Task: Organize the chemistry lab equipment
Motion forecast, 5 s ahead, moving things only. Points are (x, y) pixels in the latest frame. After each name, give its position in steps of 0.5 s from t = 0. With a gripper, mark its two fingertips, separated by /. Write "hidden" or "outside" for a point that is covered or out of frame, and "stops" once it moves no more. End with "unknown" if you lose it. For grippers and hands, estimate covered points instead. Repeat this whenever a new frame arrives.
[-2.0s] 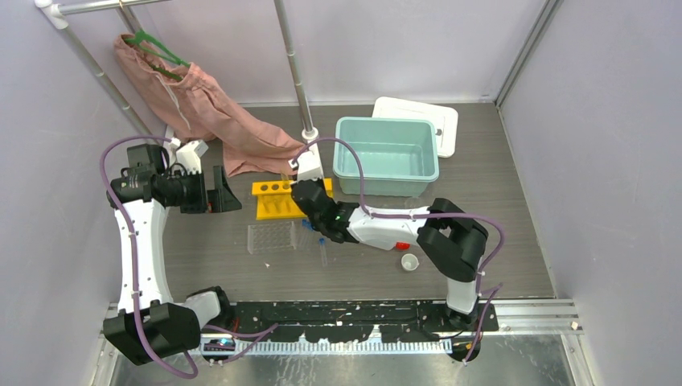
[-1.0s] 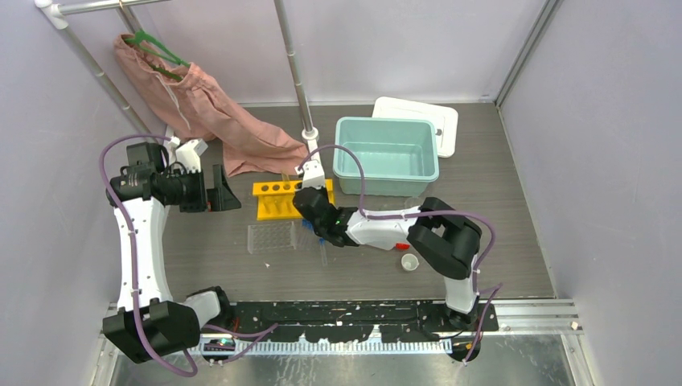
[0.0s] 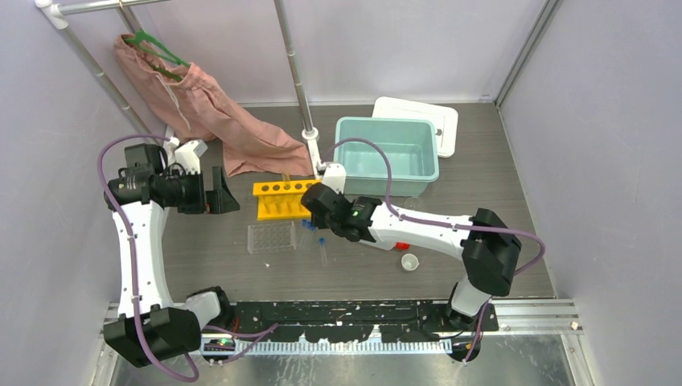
blue-capped test tube: (323, 253) (323, 253) (323, 253) hidden (246, 192) (239, 191) (234, 191) (233, 192) (233, 192) (238, 193) (272, 204)
robot's left gripper: (211, 206)/(238, 205) (210, 207)/(238, 207) (211, 206)/(238, 206) (228, 207)/(248, 213) (235, 208)/(247, 212) (238, 206)/(241, 207) (238, 209)/(241, 210) (238, 208)/(241, 209) (239, 210)/(241, 211) (233, 209)/(248, 215) (220, 213)/(244, 214)
robot's right gripper: (314, 214)/(322, 213) (322, 247)/(329, 246) (325, 245)/(329, 244) (267, 189)/(272, 189) (238, 188)/(242, 187) (228, 188)/(240, 188) (229, 184)/(243, 184) (229, 192)/(238, 191) (229, 192)/(237, 191) (234, 189)/(238, 188) (271, 195)/(275, 194)

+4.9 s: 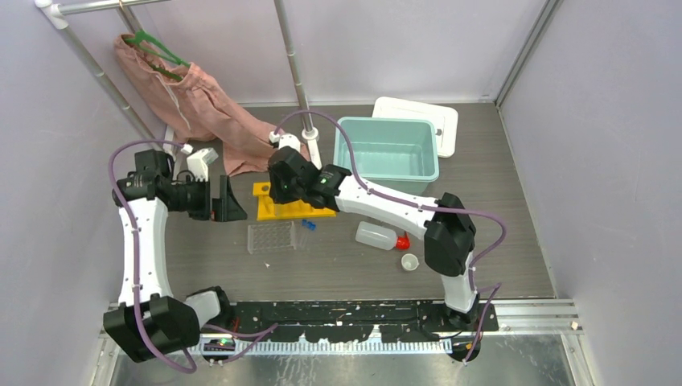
blue-capped test tube: (272, 204) hidden hidden hidden hidden hidden (250, 236) stops
robot's left gripper: (223, 213)/(246, 214) (208, 213)/(235, 211) (202, 212)/(230, 209) (201, 213)/(230, 210) (201, 213)/(230, 210) (201, 214)/(229, 210) (198, 211)/(227, 207) (200, 214)/(229, 210) (200, 216)/(229, 213) stops
robot's right gripper: (271, 194)/(276, 193) (247, 211)/(251, 209) (249, 222)/(252, 220) (244, 221)/(247, 218) (246, 224)/(249, 221) (243, 230)/(254, 221) (259, 211)/(279, 203) (308, 231)/(321, 229) (314, 225)/(324, 225) (311, 228)/(320, 228) (312, 230)/(317, 230)

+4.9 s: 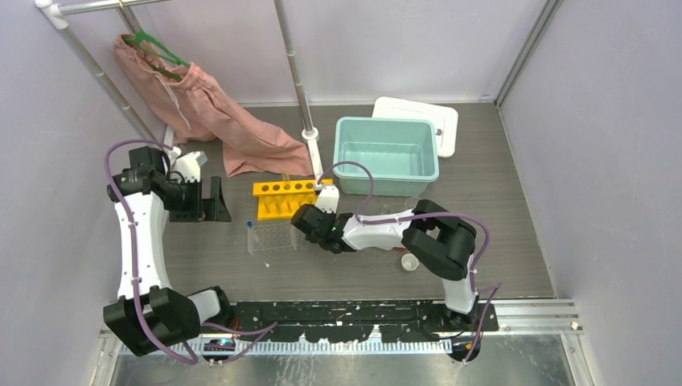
blue-capped test tube: hidden hidden hidden (254, 199) (243, 199) (237, 195) (238, 197) (255, 201) hidden hidden hidden
robot's left gripper: (201, 219)/(230, 218) (205, 217)/(232, 216) (223, 210)/(242, 210) (240, 211)/(253, 214) (245, 211)/(249, 212) (242, 212)/(245, 213) (242, 213)/(244, 214) (228, 211)/(252, 219) (210, 208)/(241, 211) stops
robot's right gripper: (311, 229)/(317, 230) (318, 232)/(322, 232) (287, 205)/(291, 205) (251, 191)/(255, 192) (241, 191)/(246, 191) (231, 187)/(248, 188) (235, 193)/(243, 193) (249, 193)/(253, 193) (268, 217)/(272, 215) (256, 231)/(259, 228) (249, 234)/(253, 231)

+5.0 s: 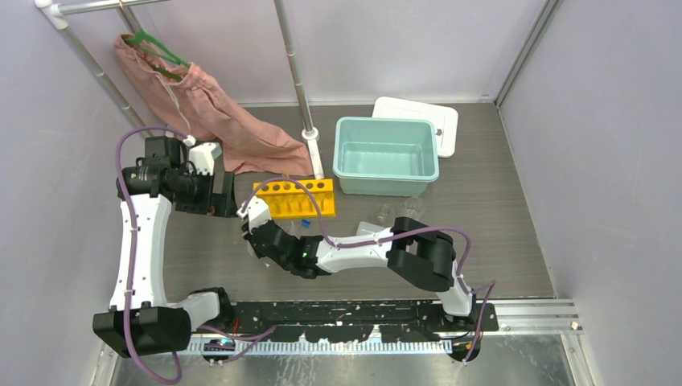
robot's right gripper: (249, 234)/(252, 231) (246, 233)/(250, 230) (245, 233)/(249, 230) (245, 233)/(249, 230) (249, 237)/(253, 235) (249, 242)/(259, 234) (259, 229)/(276, 221) (306, 215)/(318, 216) (309, 227)/(318, 228) (314, 228)/(316, 228) (288, 212)/(289, 212)

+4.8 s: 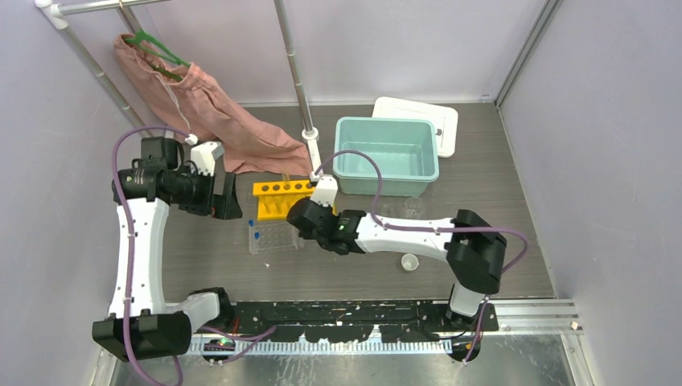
robot's left gripper: (212, 208)/(241, 213) (228, 209)/(248, 214) (237, 210)/(245, 211) (239, 210)/(242, 210) (240, 212)/(243, 213) (241, 217)/(243, 218) (229, 212)/(250, 223) (214, 210)/(243, 214) stops
robot's right gripper: (304, 222)/(305, 222) (255, 187)/(257, 187) (237, 191)/(238, 191) (228, 184)/(243, 185) (232, 197)/(241, 197) (236, 196)/(243, 197) (242, 194)/(247, 194) (279, 206)/(284, 204) (266, 214)/(270, 211) (269, 219)/(272, 216) (268, 221)/(272, 218)

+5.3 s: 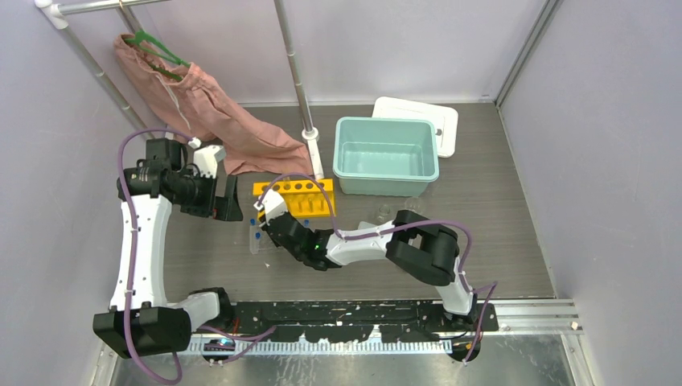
blue-capped test tube: (305, 234) (305, 234) hidden hidden hidden hidden hidden (254, 190) (243, 192) (234, 194) (232, 195)
robot's left gripper: (213, 211)/(242, 216) (213, 211)/(242, 216) (212, 213)/(242, 218) (211, 213)/(241, 219) (210, 213)/(240, 219) (208, 209)/(238, 216) (214, 208)/(242, 216) (227, 207)/(250, 216) (237, 209)/(251, 215) (241, 211)/(243, 212) (237, 218)/(239, 219)
robot's right gripper: (269, 222)/(272, 219) (266, 225)/(275, 219) (274, 213)/(288, 207) (300, 221)/(312, 220) (303, 228)/(314, 227) (308, 230)/(314, 229) (311, 224)/(313, 224) (268, 196)/(271, 196) (238, 186)/(241, 186) (229, 187)/(237, 187) (222, 181)/(234, 180)

